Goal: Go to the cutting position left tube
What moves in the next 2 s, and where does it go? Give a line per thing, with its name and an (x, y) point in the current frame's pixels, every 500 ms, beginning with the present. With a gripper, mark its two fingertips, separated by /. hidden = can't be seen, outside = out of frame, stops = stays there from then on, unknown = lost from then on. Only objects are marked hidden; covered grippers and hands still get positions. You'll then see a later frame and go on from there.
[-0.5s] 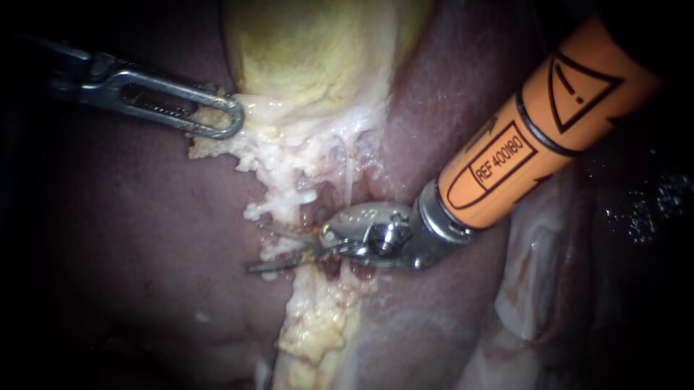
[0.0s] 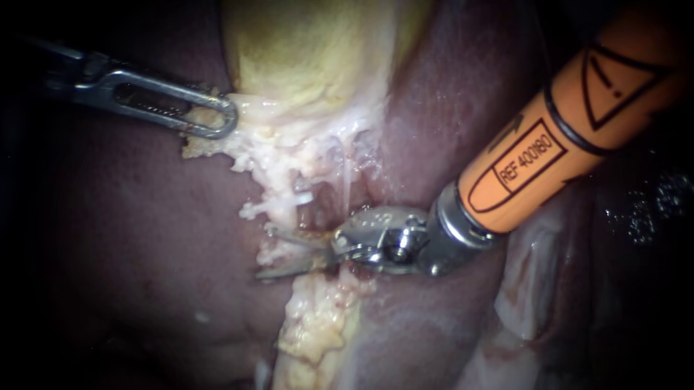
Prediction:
right gripper: (256, 276)/(268, 231) (292, 262)/(295, 212) (280, 260)/(286, 215) (252, 265)/(253, 220) (224, 270)/(220, 224)

